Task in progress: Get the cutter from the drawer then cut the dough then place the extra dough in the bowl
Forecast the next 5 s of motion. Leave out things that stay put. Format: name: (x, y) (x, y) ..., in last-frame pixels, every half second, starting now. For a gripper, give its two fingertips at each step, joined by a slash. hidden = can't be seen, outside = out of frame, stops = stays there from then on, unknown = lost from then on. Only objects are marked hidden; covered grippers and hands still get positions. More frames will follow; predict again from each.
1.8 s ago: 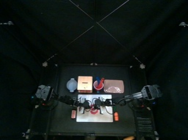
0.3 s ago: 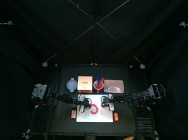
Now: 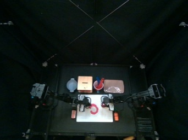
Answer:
large curved pink dough strip: (93, 109) (93, 109) (93, 109) (93, 109) (93, 109) (93, 109) (91, 104) (87, 94) (76, 85) (72, 81) (72, 83)
left gripper: (90, 105)/(89, 108) (93, 101)/(93, 107) (94, 105)/(93, 110) (93, 106)/(92, 109) (93, 106)/(92, 109) (92, 106)/(92, 108) (91, 101)/(90, 102) (86, 92)/(86, 93) (75, 83)/(75, 84) (71, 80)/(71, 81) (72, 81)/(73, 82)

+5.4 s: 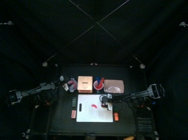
small pink dough piece: (94, 106) (94, 106) (94, 106) (94, 106) (94, 106) hidden hidden hidden hidden (90, 97) (82, 90)
left gripper: (72, 81)/(74, 84) (77, 85)/(78, 90) (86, 91)/(86, 97) (91, 97)/(91, 102) (94, 104)/(92, 109) (94, 105)/(93, 109) (95, 105)/(94, 108) (95, 106)/(94, 107) (94, 103)/(93, 105) (91, 97)/(90, 99) (82, 89)/(82, 91)
right gripper: (103, 104)/(103, 106) (102, 103)/(103, 106) (102, 102)/(102, 106) (102, 99)/(102, 104) (103, 96)/(103, 100) (104, 96)/(104, 100) stops

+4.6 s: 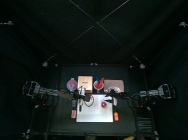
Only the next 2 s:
small pink dough piece: (90, 97) (81, 89) (72, 82) (71, 83) (71, 84)
left gripper: (90, 96)/(90, 98) (80, 88)/(80, 89) (71, 81)/(72, 83) (71, 81)/(73, 84) (72, 81)/(74, 86)

